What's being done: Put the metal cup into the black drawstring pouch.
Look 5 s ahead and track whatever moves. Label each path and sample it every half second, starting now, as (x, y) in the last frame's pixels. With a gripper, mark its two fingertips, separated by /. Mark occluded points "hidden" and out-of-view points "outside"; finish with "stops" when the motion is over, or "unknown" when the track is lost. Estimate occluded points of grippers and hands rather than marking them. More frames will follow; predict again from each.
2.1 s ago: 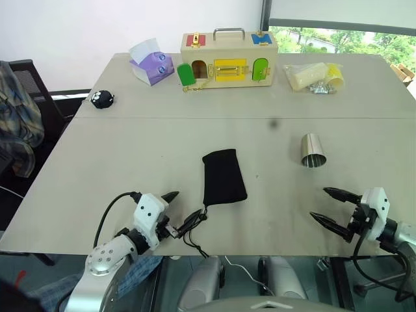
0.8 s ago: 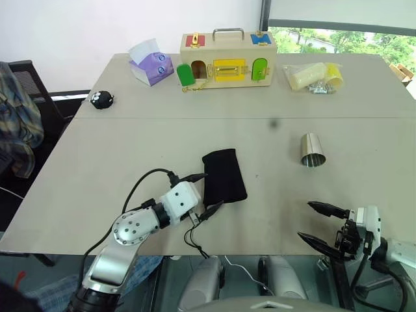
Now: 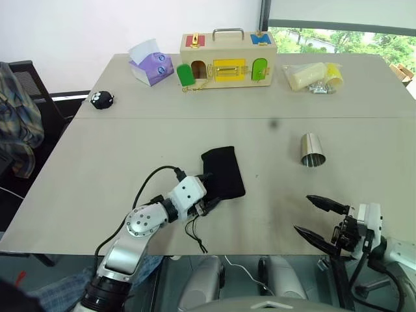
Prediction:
black drawstring pouch: (222, 174) (220, 164) (221, 142) (221, 134) (220, 132) (224, 133) (229, 134) (227, 131) (223, 123) (224, 120) (221, 117)
metal cup: (313, 150) (313, 150) (312, 150) (312, 149) (311, 146) (277, 139) (248, 135) (241, 143) (240, 138) (237, 124) hidden
left gripper: (213, 174)/(220, 198) (214, 176)/(217, 179) (214, 143)/(216, 147) (214, 131)/(216, 134) (213, 128)/(215, 131) (217, 129)/(220, 132) (223, 130)/(226, 133) (226, 130)/(229, 134) (229, 131)/(231, 134) (231, 129)/(234, 132) (232, 126)/(235, 129)
right gripper: (306, 196)/(294, 226) (308, 191)/(295, 220) (321, 176)/(302, 196) (335, 156)/(314, 164) (321, 146)/(317, 152) (291, 137)/(286, 145) (263, 132)/(259, 140) (254, 137)/(251, 145) (250, 134)/(248, 140) (242, 123)/(239, 128) (233, 119)/(230, 125)

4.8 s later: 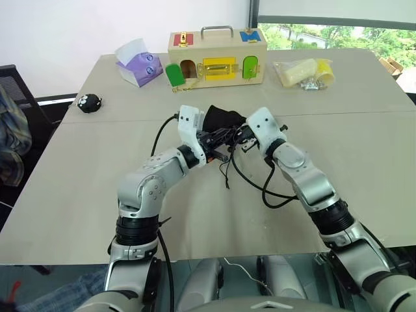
black drawstring pouch: (224, 121) (218, 113) (230, 120) (234, 121) (232, 118) (233, 118) (238, 119) (245, 119) (253, 120) (249, 126) (251, 128)
left gripper: (233, 127)/(235, 131) (231, 125)/(234, 128) (231, 119)/(233, 122) (228, 111)/(231, 114) (227, 106)/(229, 109) (228, 106)/(230, 109) (233, 102)/(237, 106) (241, 91)/(250, 98) (249, 80)/(262, 90) (256, 78)/(265, 85) (259, 97)/(265, 103)
right gripper: (236, 122)/(233, 127) (229, 117)/(227, 122) (245, 117)/(231, 128) (255, 132)/(234, 146) (245, 149)/(228, 163) (235, 152)/(228, 159) (243, 126)/(241, 128) (254, 77)/(251, 81) (264, 29)/(260, 33) (262, 16)/(258, 21) (292, 6)/(287, 8)

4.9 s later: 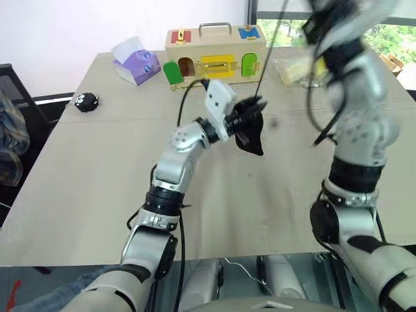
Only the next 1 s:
black drawstring pouch: (250, 128) (255, 129) (260, 129)
left gripper: (261, 96)/(267, 102) (248, 100)/(257, 108) (235, 104)/(248, 114)
right gripper: (292, 0)/(288, 1) (290, 32)/(285, 35) (287, 64)/(283, 69)

